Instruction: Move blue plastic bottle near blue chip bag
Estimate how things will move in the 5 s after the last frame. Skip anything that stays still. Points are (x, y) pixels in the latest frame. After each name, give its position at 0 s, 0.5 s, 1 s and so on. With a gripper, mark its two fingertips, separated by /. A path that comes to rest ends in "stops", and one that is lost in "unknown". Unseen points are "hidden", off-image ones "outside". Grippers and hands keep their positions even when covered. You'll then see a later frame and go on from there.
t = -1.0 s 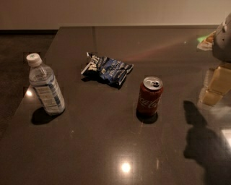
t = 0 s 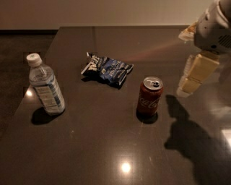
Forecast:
clear plastic bottle with blue label: (47, 87) (47, 87) (47, 87) (47, 87) (47, 87) (47, 87) (47, 87) (47, 87) (47, 86) (56, 80) (68, 72)
robot gripper: (182, 95)/(180, 37) (159, 89)/(159, 36) (132, 89)/(136, 39) (106, 92)/(114, 43) (83, 95)/(94, 47) (60, 104)/(71, 55) (44, 112)/(55, 62) (38, 107)/(48, 66) (35, 96)/(43, 74) (44, 89)/(52, 69) (56, 80)/(65, 60)

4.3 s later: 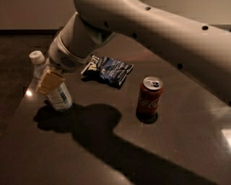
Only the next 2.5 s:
clear plastic bottle with blue label: (52, 83) (64, 75) (76, 67) (85, 63) (88, 66) (90, 67)
robot gripper: (40, 92)/(48, 72) (52, 83)/(60, 63) (64, 74)/(73, 55) (74, 68)/(83, 50) (77, 69)/(87, 53) (79, 70)/(88, 54)

